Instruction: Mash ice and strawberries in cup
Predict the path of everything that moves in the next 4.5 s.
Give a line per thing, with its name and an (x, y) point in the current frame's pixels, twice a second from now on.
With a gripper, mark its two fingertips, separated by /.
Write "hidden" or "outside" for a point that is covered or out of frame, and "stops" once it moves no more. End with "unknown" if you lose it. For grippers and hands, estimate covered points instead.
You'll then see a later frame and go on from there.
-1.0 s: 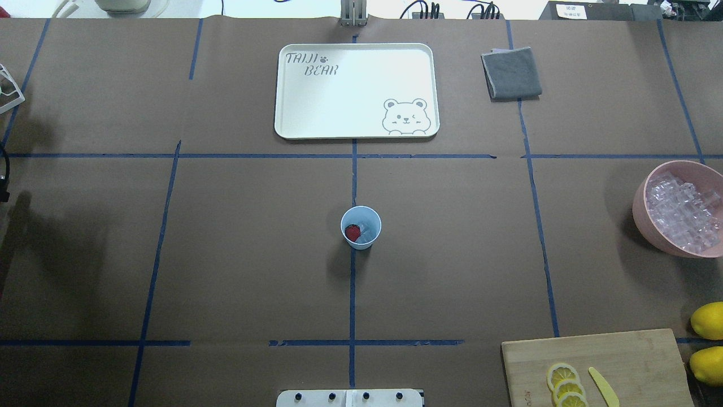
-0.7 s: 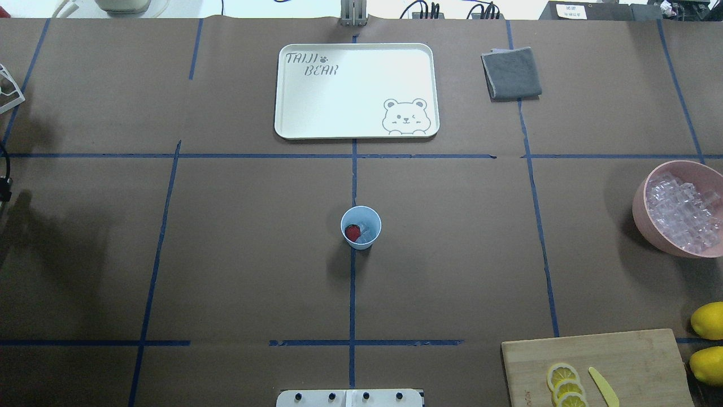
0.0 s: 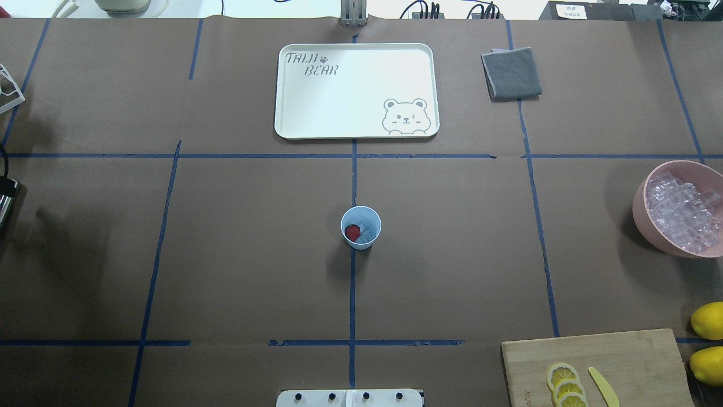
robot's left gripper: outside/(9, 191) outside outside outside outside outside outside stops

